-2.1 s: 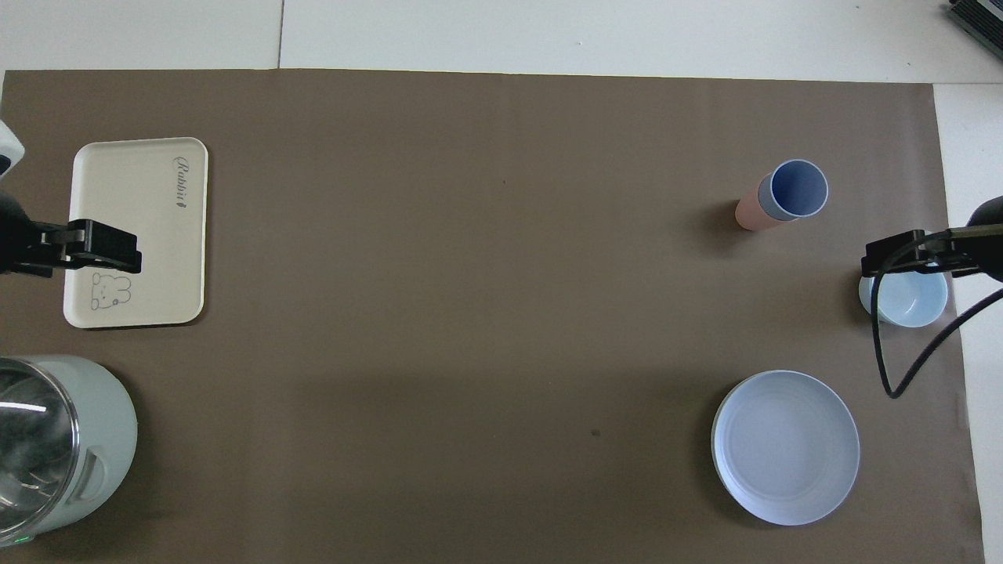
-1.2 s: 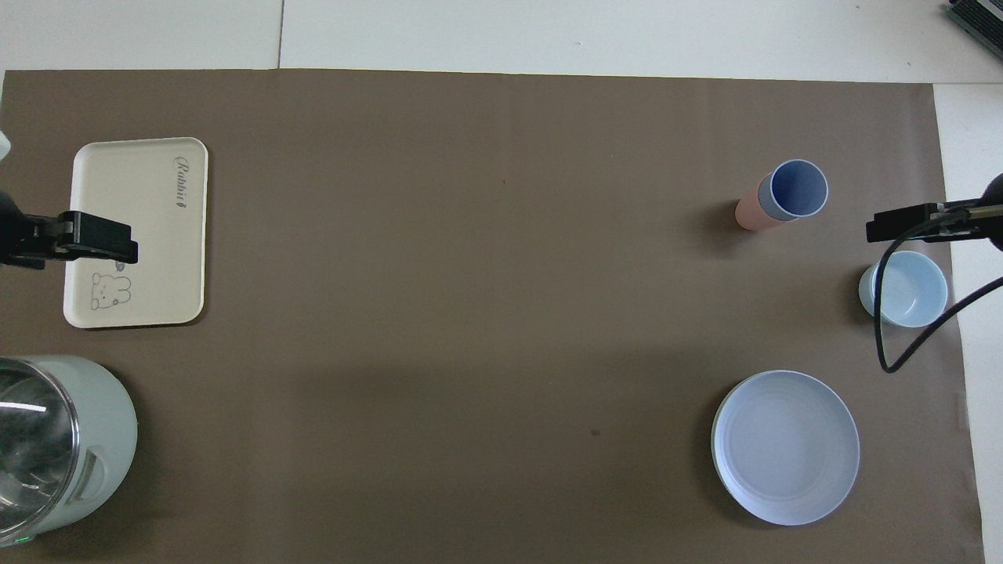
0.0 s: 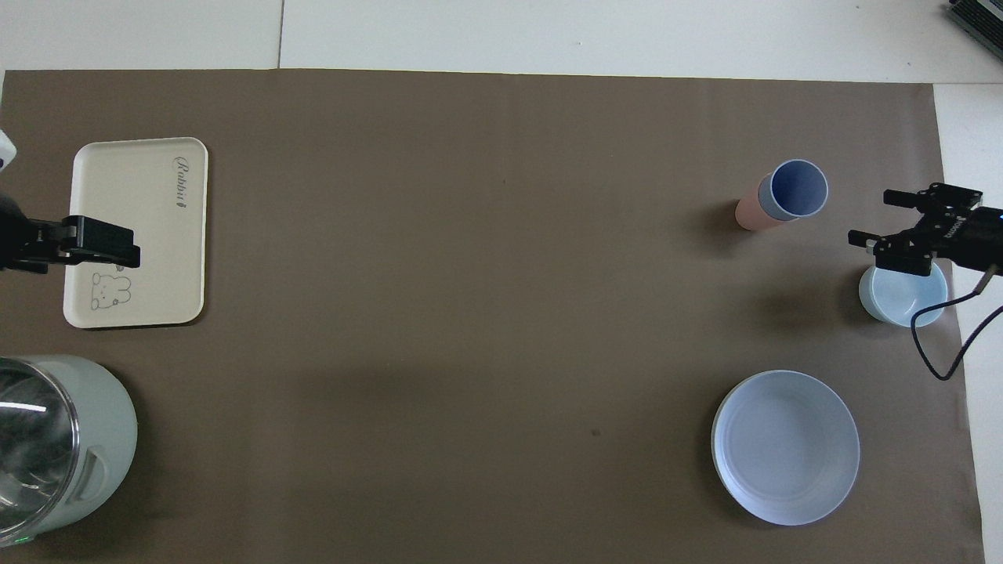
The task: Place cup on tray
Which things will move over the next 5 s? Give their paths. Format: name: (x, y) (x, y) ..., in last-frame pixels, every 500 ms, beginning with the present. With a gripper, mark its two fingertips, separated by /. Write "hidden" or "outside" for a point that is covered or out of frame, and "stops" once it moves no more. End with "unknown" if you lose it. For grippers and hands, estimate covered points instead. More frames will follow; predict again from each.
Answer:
blue ribbed cup: (784, 196) (784, 196) (784, 196) (784, 194) (781, 194) (780, 192) (780, 173) (749, 165) (692, 180) (636, 225) (635, 241)
pink cup: (773, 202) (773, 202) (773, 202) (773, 200) (770, 200) (770, 198) (772, 181) (744, 175) (694, 195) (650, 247) (656, 264)
robot's left gripper: (130, 256)/(42, 263) (135, 260)/(47, 267) (139, 259)/(53, 265) (141, 255)/(55, 261) (143, 256)/(57, 262) (145, 257)/(59, 263) (149, 254)/(64, 259) (199, 232)/(134, 243) (374, 165)/(326, 187) (496, 118)/(455, 151) (580, 145)/(538, 175)
robot's right gripper: (884, 195)/(851, 233) (850, 199)/(819, 237) (814, 196)/(783, 234) (797, 185)/(765, 222) (790, 181)/(757, 217) (778, 182)/(747, 215) (785, 168)/(752, 198) (765, 153)/(730, 186) (708, 181)/(668, 217) (662, 234)/(623, 276) (669, 247)/(631, 294)

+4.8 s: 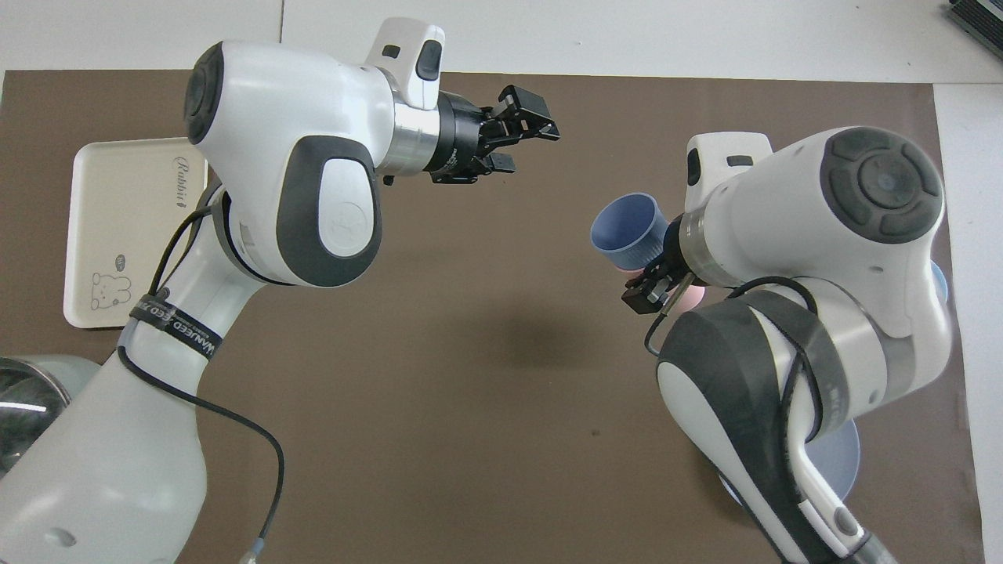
blue ribbed cup: (638, 238) (629, 246) (627, 248) (628, 248) (632, 242) (631, 232) (539, 144) (323, 69) (140, 87) (93, 145) (106, 173)
pink cup: (658, 262) (653, 268) (652, 271) (654, 271) (656, 268) (657, 263) (655, 265) (668, 231) (697, 177) (725, 169) (750, 175)
robot's left gripper: (565, 136)/(523, 167) (587, 176)/(543, 200) (583, 201)/(541, 221) (602, 227)/(569, 240) (591, 230)/(588, 231) (586, 224)/(583, 226) (489, 132)/(486, 134) (265, 58)/(263, 60) (57, 72)/(54, 73) (34, 146)/(32, 147) (58, 171)/(56, 172)
robot's right gripper: (673, 242)/(635, 288) (667, 247)/(628, 294) (670, 245)/(631, 292) (672, 244)/(633, 291) (676, 239)/(636, 286) (675, 236)/(635, 284) (672, 237)/(633, 284) (688, 207)/(645, 252) (716, 154)/(670, 188) (743, 154)/(702, 183) (764, 164)/(724, 190)

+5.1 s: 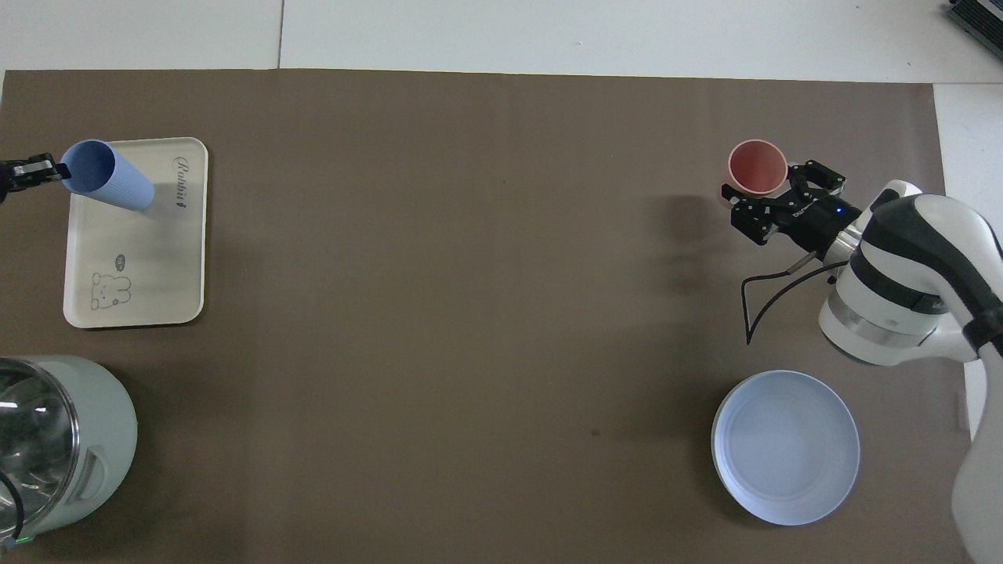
pink cup: (752, 175) (746, 193) (740, 200) stops
robot's left gripper: (59, 172)/(56, 172) (75, 166)/(41, 177) (113, 154)/(71, 161) (135, 182)/(64, 179) (109, 212)/(22, 209) (111, 220)/(23, 216) (111, 228)/(23, 224) stops
robot's right gripper: (765, 165)/(725, 191) (760, 179)/(721, 205) (753, 187)/(714, 213) (774, 181)/(725, 210) (772, 172)/(716, 199) (784, 146)/(725, 178) (789, 128)/(731, 164) (791, 124)/(739, 166) (818, 146)/(767, 192) (877, 182)/(810, 215) (955, 231)/(870, 236)

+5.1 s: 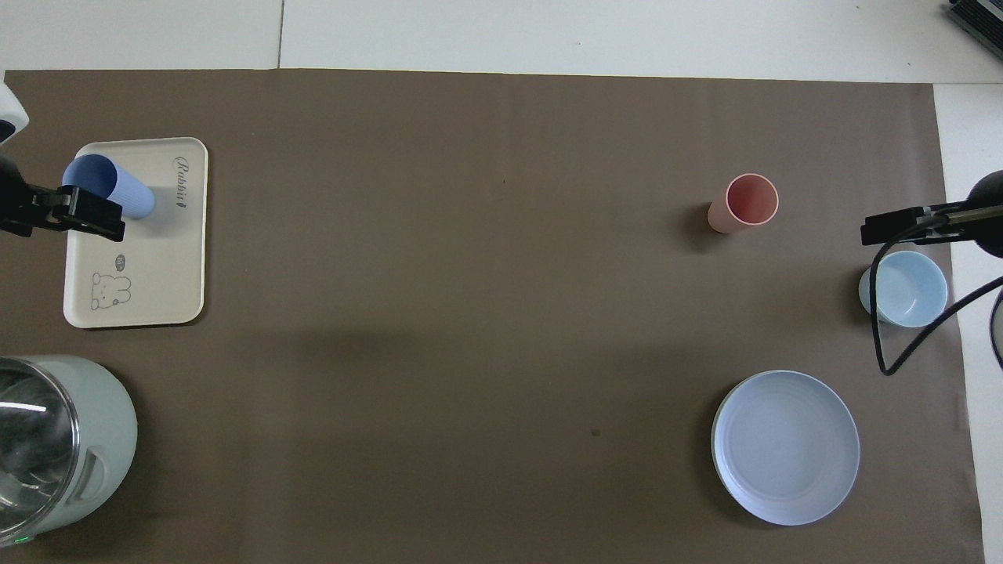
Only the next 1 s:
robot's right gripper: (963, 249)/(877, 249) (999, 279)/(911, 269) (990, 270)/(902, 264)

